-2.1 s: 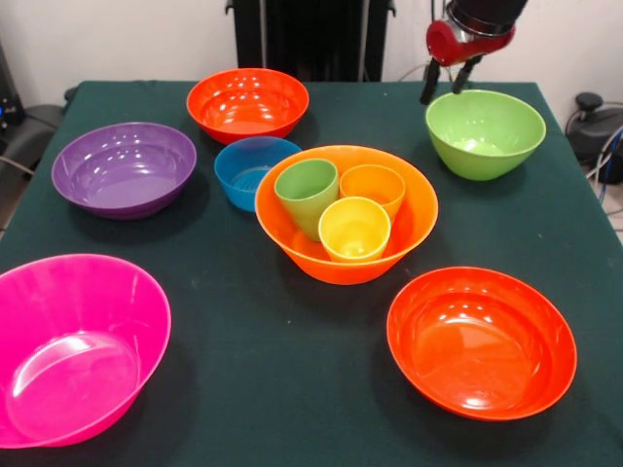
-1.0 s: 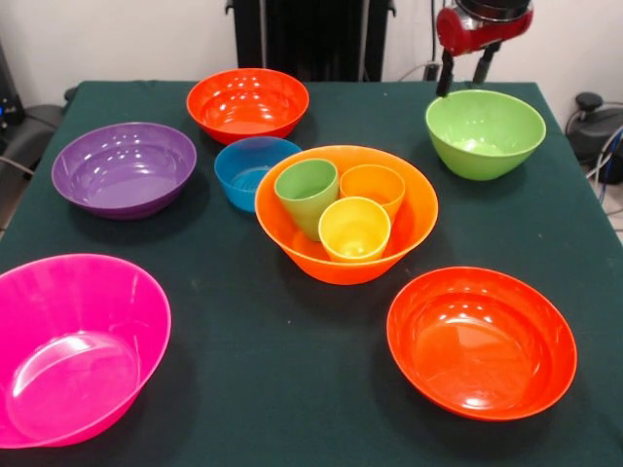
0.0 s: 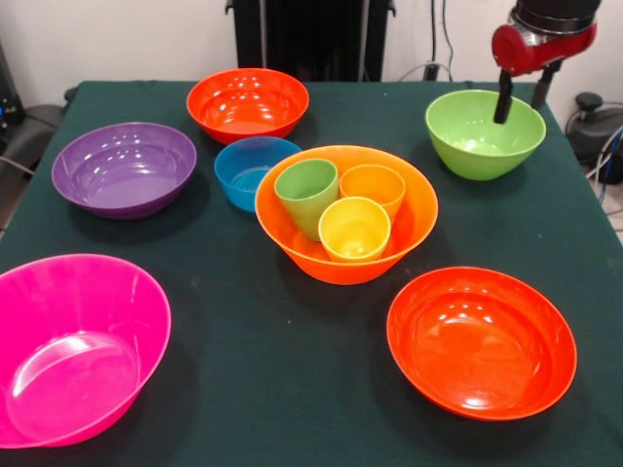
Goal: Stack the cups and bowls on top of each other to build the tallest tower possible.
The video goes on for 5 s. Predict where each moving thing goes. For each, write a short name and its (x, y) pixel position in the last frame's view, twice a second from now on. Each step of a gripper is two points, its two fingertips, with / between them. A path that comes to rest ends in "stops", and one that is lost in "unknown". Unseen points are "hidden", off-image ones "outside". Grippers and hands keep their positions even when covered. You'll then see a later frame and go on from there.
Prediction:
gripper: (535, 108)/(508, 119) (570, 123)/(541, 133) (580, 134)/(550, 144) (573, 162)/(541, 173) (574, 196)/(541, 209) (554, 208)/(523, 223) (534, 215)/(501, 231) (478, 223)/(442, 238) (432, 229)/(393, 243) (429, 221)/(389, 236) (419, 212)/(377, 228)

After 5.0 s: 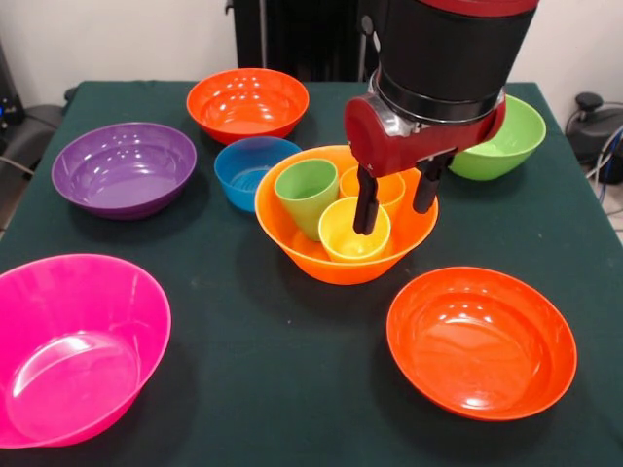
gripper: (419, 212)/(377, 228) (396, 218)/(352, 233) (368, 237)/(323, 253) (350, 244)/(306, 259) (322, 210)/(278, 224) (303, 185)/(258, 196) (299, 181)/(256, 192) (302, 176)/(263, 189) stops

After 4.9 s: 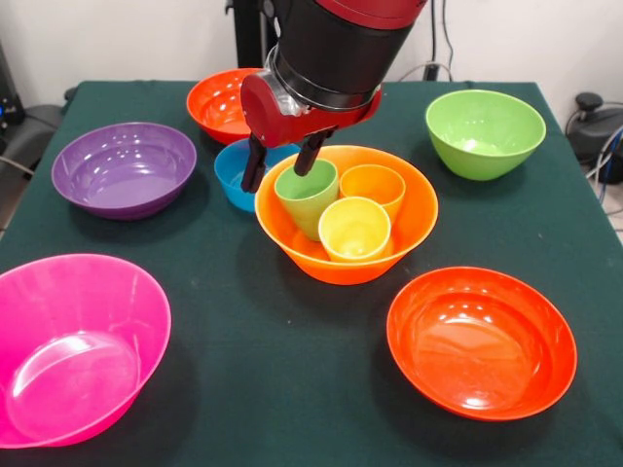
gripper: (299, 174)/(261, 187) (298, 174)/(261, 186) (300, 185)/(263, 197) (310, 201)/(270, 214) (309, 208)/(266, 220) (305, 214)/(260, 225) (301, 230)/(255, 241) (307, 270)/(264, 286) (320, 280)/(279, 300) (314, 268)/(270, 287) (314, 308)/(269, 327)

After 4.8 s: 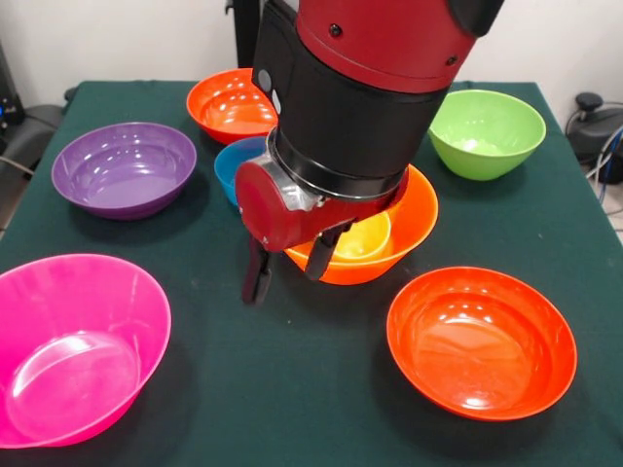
gripper: (312, 280)/(267, 300) (321, 327)/(278, 347) (320, 322)/(279, 341) (285, 315)/(242, 332) (263, 315)/(220, 331) (238, 338)/(196, 355) (189, 353)/(146, 369) (137, 340)/(88, 354) (112, 326)/(57, 338) (118, 315)/(64, 327) (132, 314)/(84, 327)

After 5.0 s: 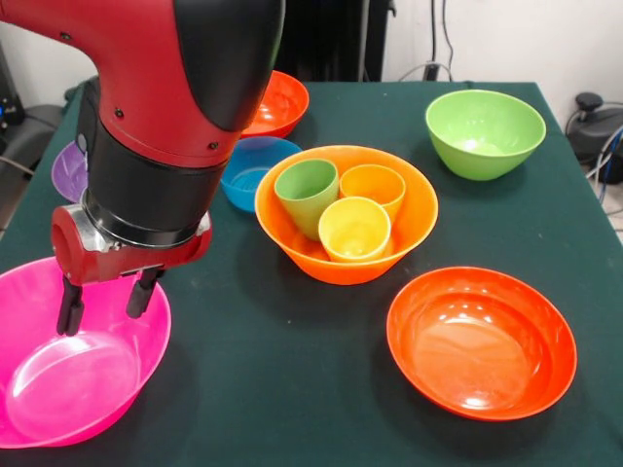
gripper: (132, 314)/(83, 327) (140, 310)/(95, 323) (144, 278)/(100, 289) (141, 270)/(98, 280) (150, 275)/(108, 286) (183, 277)/(144, 289) (199, 276)/(161, 288) (195, 285)/(157, 297) (176, 296)/(137, 306) (168, 293)/(128, 303) (164, 290)/(125, 300)

